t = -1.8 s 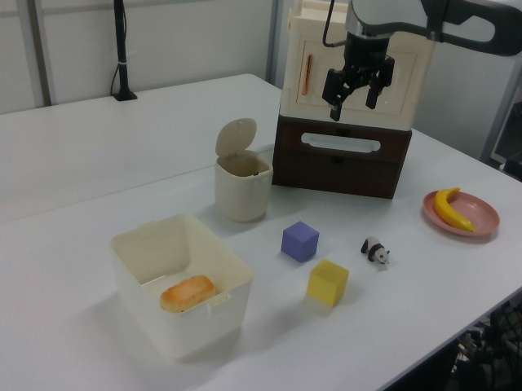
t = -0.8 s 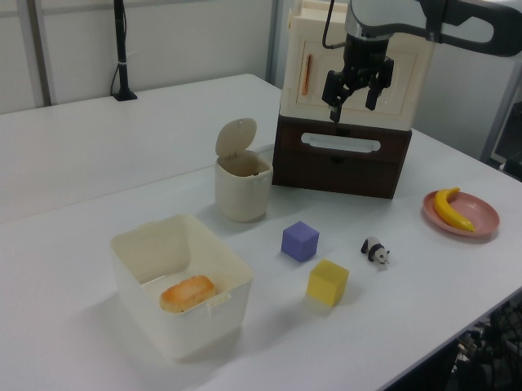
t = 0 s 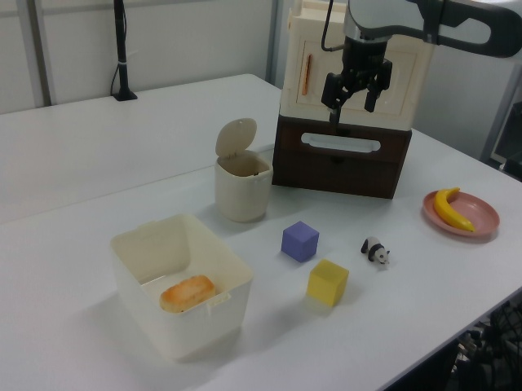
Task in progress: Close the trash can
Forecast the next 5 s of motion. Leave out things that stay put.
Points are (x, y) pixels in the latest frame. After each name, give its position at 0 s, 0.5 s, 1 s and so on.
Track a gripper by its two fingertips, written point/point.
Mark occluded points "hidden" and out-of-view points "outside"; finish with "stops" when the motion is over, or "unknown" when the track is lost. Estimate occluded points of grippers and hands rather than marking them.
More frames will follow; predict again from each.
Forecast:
gripper: (367, 111)/(335, 122) (367, 111)/(335, 122) (367, 111)/(335, 123) (361, 119)/(333, 130) (347, 119)/(341, 122) (307, 106)/(307, 106) (285, 88)/(285, 88) (257, 102)/(257, 102) (237, 114)/(237, 114) (231, 103)/(231, 103) (231, 112)/(231, 113)

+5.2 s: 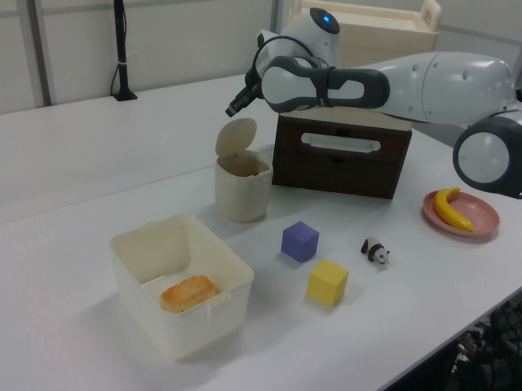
gripper: (230, 113)/(230, 113) (226, 118)/(226, 119) (229, 126)/(229, 126) (233, 117)/(232, 117) (237, 120)/(237, 120) (242, 129)/(242, 129) (251, 134)/(251, 134) (257, 135)/(256, 135) (257, 138)/(257, 138) (259, 159)/(259, 159) (264, 173)/(264, 173)

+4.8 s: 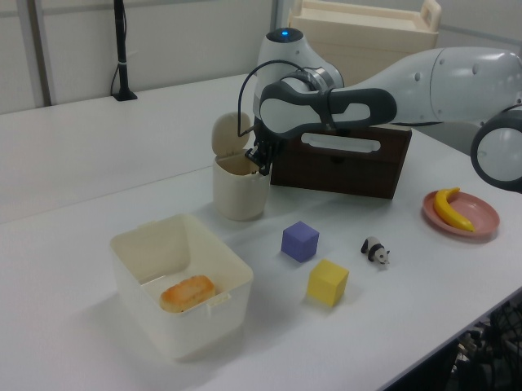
gripper: (264, 172)/(263, 172) (265, 173)/(264, 173) (268, 115)/(262, 119) (260, 81)/(260, 81) (257, 95)/(257, 95) (251, 108)/(251, 109) (239, 109)/(238, 109) (230, 117)/(229, 117) (229, 112)/(229, 112) (231, 104)/(230, 105) (232, 115)/(231, 115)

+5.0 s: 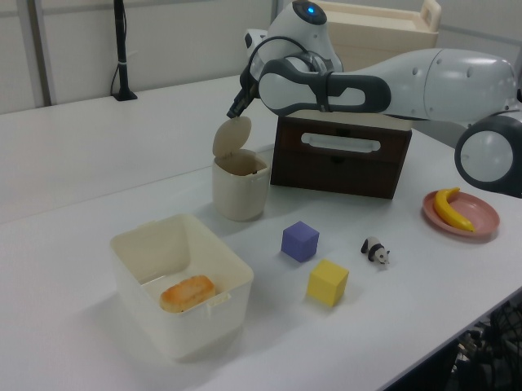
small beige trash can with hinged lid: (240, 172) (240, 172) (240, 173) (240, 174) (241, 174) (241, 176) (241, 180) stops
gripper: (232, 115)/(231, 116) (230, 117)/(230, 118) (228, 123)/(227, 123) (228, 129)/(228, 129) (231, 128)/(231, 128) (238, 131)/(237, 131) (241, 138)/(241, 138) (243, 143)/(243, 143) (247, 151)/(247, 151) (251, 155)/(250, 155) (252, 162)/(251, 162)

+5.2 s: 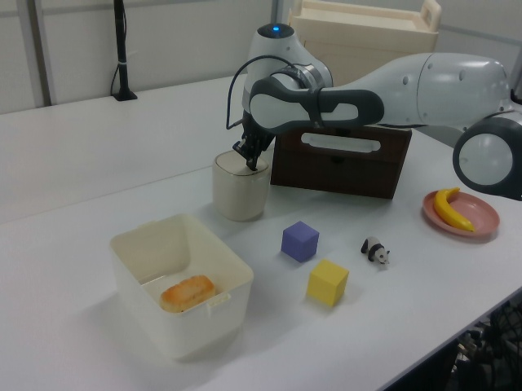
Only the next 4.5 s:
gripper: (251, 165)/(251, 165) (252, 168)/(252, 168) (253, 162)/(253, 162) (253, 138)/(253, 139) (275, 95)/(275, 95) (343, 116)/(341, 116) (371, 90)/(344, 98) (382, 88)/(348, 97) (385, 94)/(351, 103) (382, 96)/(348, 106)

